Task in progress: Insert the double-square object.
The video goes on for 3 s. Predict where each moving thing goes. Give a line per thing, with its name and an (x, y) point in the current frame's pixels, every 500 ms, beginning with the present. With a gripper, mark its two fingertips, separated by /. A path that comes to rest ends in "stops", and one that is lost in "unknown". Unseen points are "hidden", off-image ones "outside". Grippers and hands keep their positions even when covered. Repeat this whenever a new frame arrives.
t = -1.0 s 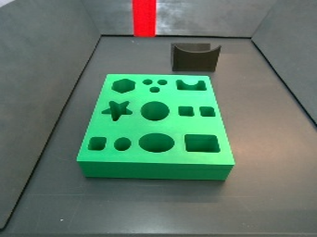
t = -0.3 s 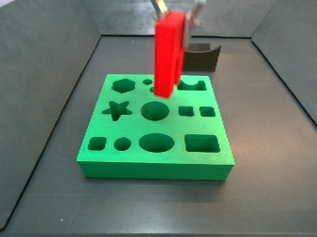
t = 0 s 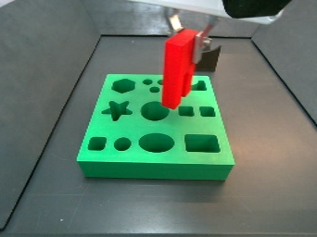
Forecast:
red double-square peg: (180, 68) (194, 76) (199, 80) (200, 79) (205, 81) (205, 85) (202, 87)
gripper: (198, 60)/(176, 54) (213, 70)/(195, 63) (217, 78)/(204, 68) (216, 78)/(209, 67) (224, 86)/(219, 74) (224, 89)/(218, 77) (221, 88)/(216, 76)

